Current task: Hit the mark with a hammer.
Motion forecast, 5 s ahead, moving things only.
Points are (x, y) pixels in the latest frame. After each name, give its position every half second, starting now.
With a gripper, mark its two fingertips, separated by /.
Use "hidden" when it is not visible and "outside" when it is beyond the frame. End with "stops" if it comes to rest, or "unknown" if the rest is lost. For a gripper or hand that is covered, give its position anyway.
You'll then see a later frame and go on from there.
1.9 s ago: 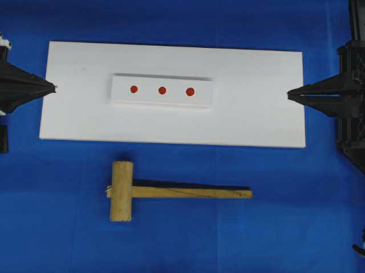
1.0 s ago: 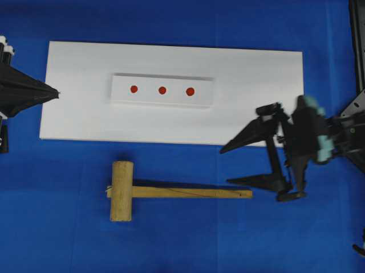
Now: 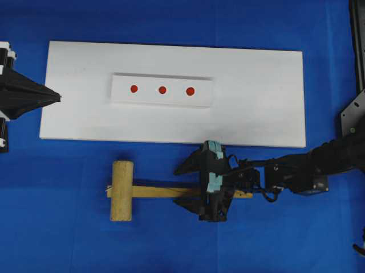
wooden hammer: (180, 192) (180, 192) (182, 192) (183, 181) (186, 141) (189, 101) (183, 89) (181, 90) stops
robot's left gripper: (59, 94)/(58, 97) (59, 94)/(59, 97) (58, 94)/(57, 96) (55, 93)/(54, 96) (55, 93)/(54, 96) (55, 93)/(55, 96) (54, 93)/(54, 96) (52, 92)/(52, 95) (54, 78)/(51, 92) (61, 61)/(55, 99) (102, 51)/(103, 87)
robot's right gripper: (173, 205)/(178, 171) (174, 197)/(175, 187) (174, 194)/(175, 188) (180, 189)/(180, 183) (178, 132)/(179, 126) (182, 106)/(183, 100) (175, 89)/(176, 83) (173, 89)/(173, 82) stops

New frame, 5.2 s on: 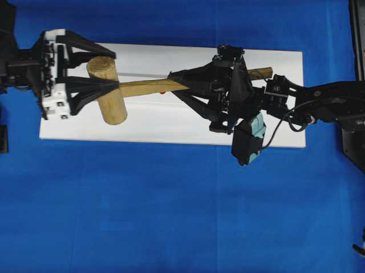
wooden hammer: (180, 88) (180, 86) (179, 86) (177, 88) (176, 92) (176, 94) (176, 94) (176, 93) (188, 92) (203, 92) (210, 86)
robot's left gripper: (116, 50)/(119, 86) (122, 60)/(124, 78) (122, 63)/(124, 80) (123, 65)/(124, 85) (123, 69)/(124, 94) (124, 72)/(125, 97) (124, 73)/(125, 98) (124, 75)/(125, 100) (120, 70)/(121, 108) (77, 69)/(76, 108) (62, 70)/(62, 109)
robot's right gripper: (173, 87)/(173, 80) (172, 84)/(172, 78) (171, 86)/(171, 79) (173, 108)/(172, 63) (177, 116)/(177, 70) (166, 117)/(167, 78) (166, 100)/(166, 96) (166, 99)/(166, 95) (174, 97)/(175, 93) (201, 96)/(202, 93) (201, 88)/(201, 85)

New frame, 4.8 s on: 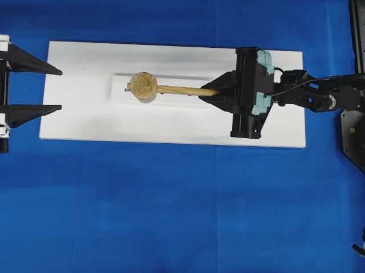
wooden hammer: (213, 92) (206, 75) (196, 70) (190, 90) (198, 77) (220, 77) (237, 78) (254, 80) (250, 88) (249, 92) (247, 82)
robot's right gripper: (202, 95)/(203, 92) (198, 74)/(199, 71) (181, 72)/(182, 69) (184, 97)/(185, 94) (189, 83)/(190, 80) (210, 85)/(211, 82) (215, 100)/(216, 97) (242, 88)/(243, 86) (243, 98)/(244, 96) (238, 97)/(239, 95) (241, 90)/(242, 88)

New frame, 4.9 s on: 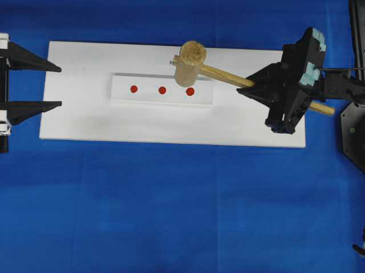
wooden hammer: (253, 80) (226, 88) (199, 96) (193, 97) (193, 97) (193, 97) (193, 97) (191, 98) (181, 107) (179, 110) (178, 112)
robot's left gripper: (62, 67)/(62, 105) (62, 67)/(62, 105) (62, 67)/(62, 105) (67, 64)/(68, 104) (112, 64)/(115, 108) (137, 65)/(141, 107) (138, 74)/(140, 98) (138, 74)/(140, 98) (134, 78)/(137, 100) (124, 90)/(133, 97) (119, 94)/(127, 95)
robot's right gripper: (241, 90)/(242, 87) (226, 97)/(226, 95) (186, 104)/(186, 102) (182, 106)/(183, 103) (181, 106)/(182, 103) (181, 106)/(182, 103) (181, 106)/(182, 103) (181, 107)/(183, 102) (176, 124)/(184, 86) (177, 126)/(183, 87) (174, 124)/(179, 86)

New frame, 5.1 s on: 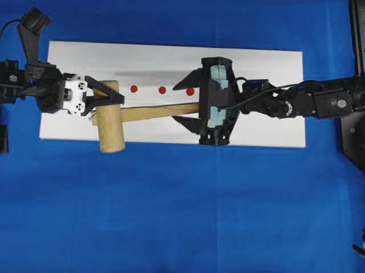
wooden hammer: (178, 113) (177, 114) (178, 114) (186, 110) (203, 107) (208, 131) (205, 173) (187, 184) (183, 193) stops
robot's left gripper: (118, 97)/(126, 98) (117, 98)/(125, 99) (114, 99)/(127, 102) (101, 100)/(115, 105) (69, 96)/(76, 102) (66, 81)/(71, 104) (68, 69)/(70, 106) (68, 68)/(70, 105) (68, 69)/(69, 106) (67, 65)/(70, 101) (67, 64)/(70, 101)
robot's right gripper: (172, 117)/(176, 89) (173, 113)/(173, 107) (173, 113)/(173, 107) (183, 111)/(184, 105) (205, 111)/(205, 105) (205, 132)/(205, 126) (200, 182)/(201, 176) (185, 191)/(186, 185) (181, 197)/(182, 192) (179, 199)/(180, 194) (177, 212)/(181, 182)

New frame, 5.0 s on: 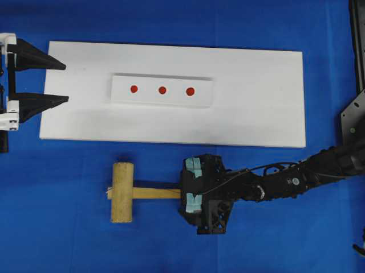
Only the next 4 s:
robot's left gripper: (67, 64)/(70, 101) (64, 63)/(67, 99) (63, 62)/(65, 99) (62, 62)/(65, 99) (48, 59)/(50, 98) (38, 63)/(40, 102) stops
robot's right gripper: (177, 212)/(181, 182) (179, 205)/(184, 169) (181, 138)/(190, 103) (197, 98)/(207, 65) (264, 90)/(272, 55) (287, 112)/(291, 79) (291, 115)/(295, 84) stops

